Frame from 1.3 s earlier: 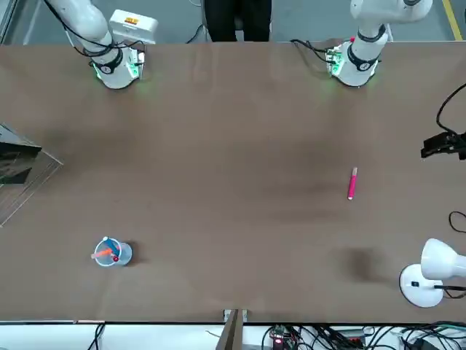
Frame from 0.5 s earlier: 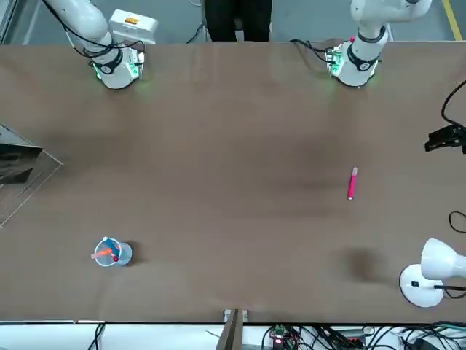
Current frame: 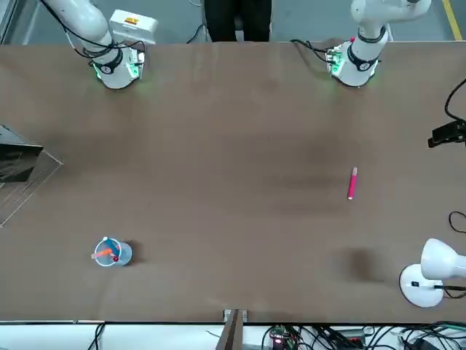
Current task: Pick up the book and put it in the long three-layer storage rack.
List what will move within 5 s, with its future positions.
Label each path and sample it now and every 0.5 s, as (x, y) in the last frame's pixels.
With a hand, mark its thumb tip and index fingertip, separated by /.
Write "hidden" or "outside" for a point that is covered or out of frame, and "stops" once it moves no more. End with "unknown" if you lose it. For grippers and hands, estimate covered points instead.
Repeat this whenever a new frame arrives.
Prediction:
dark-covered book: (12, 163) (12, 164) (12, 166) (11, 168) (9, 172) (9, 175) (9, 177) (7, 181) stops

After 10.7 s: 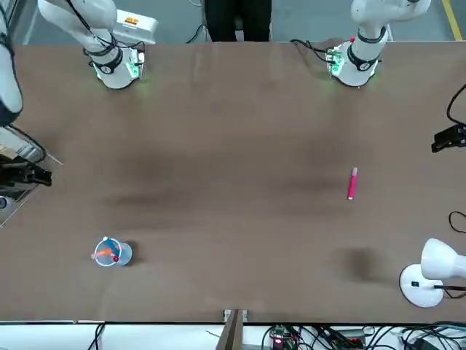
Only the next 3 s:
human hand: outside outside outside outside (232, 4)/(226, 7) (230, 7)/(224, 12) (226, 10)/(220, 18)

